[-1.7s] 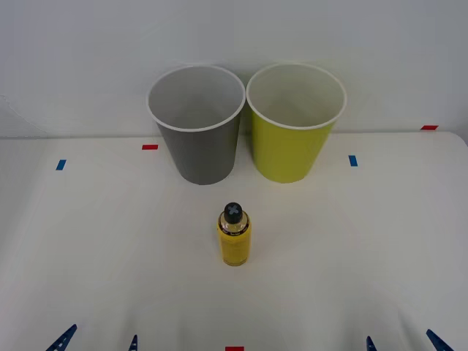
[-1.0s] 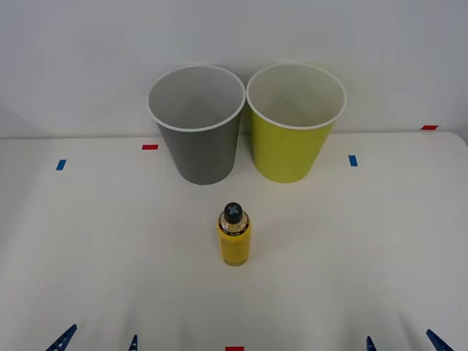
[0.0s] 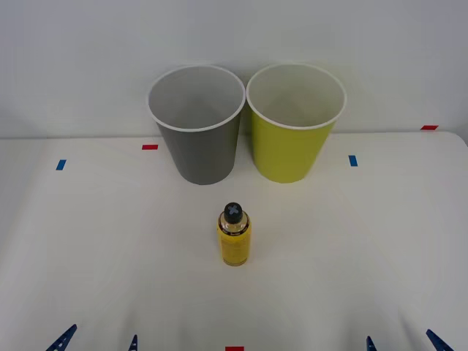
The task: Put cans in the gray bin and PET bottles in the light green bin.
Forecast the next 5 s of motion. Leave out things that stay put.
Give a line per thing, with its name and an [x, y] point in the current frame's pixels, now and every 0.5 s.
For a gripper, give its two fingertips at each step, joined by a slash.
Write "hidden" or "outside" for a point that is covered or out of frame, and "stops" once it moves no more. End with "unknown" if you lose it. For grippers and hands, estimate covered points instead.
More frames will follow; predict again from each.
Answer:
robot's left gripper: [133, 339]/[77, 328] [133, 339]/[77, 328] [133, 339]/[77, 328] [129, 341]/[73, 331] [153, 307]/[98, 287] [174, 293]/[123, 269] [201, 285]/[155, 256] [227, 271]/[183, 241] [241, 259]/[198, 231] [253, 249]/[211, 222] [268, 236]/[226, 209]

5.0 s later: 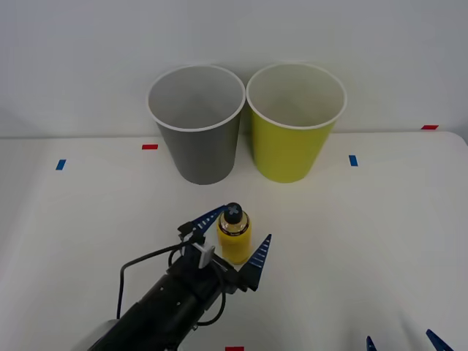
yellow-labelled PET bottle with black cap: [234, 236] [237, 237] [241, 237] [234, 228] [203, 198] [180, 143] [189, 88] [222, 54] [265, 32] [300, 33] [317, 38]
robot's left gripper: [268, 236]/[226, 209] [270, 230]/[235, 207] [257, 222]/[248, 217] [252, 223]/[244, 217] [217, 190]/[208, 184] [198, 131]/[187, 125] [202, 78]/[190, 72] [252, 24]/[240, 20] [283, 10]/[272, 7] [318, 18]/[307, 15] [335, 21]/[324, 19]

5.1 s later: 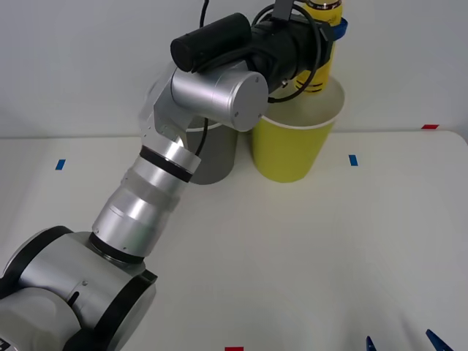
yellow-labelled PET bottle with black cap: [319, 39] [313, 74] [290, 116] [283, 128] stops
robot's left gripper: [335, 21]/[324, 19] [349, 26]/[311, 15] [344, 34]/[292, 15] [290, 54]/[238, 30] [228, 106]/[177, 84] [203, 159]/[150, 137] [193, 163]/[138, 143] [154, 168]/[100, 157] [103, 221]/[46, 220] [110, 268]/[53, 266] [113, 316]/[56, 315]

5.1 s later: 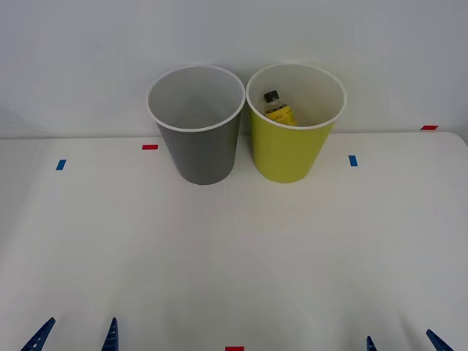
robot's left gripper: [113, 320]/[55, 320] [119, 338]/[61, 335] [130, 346]/[74, 341] stops

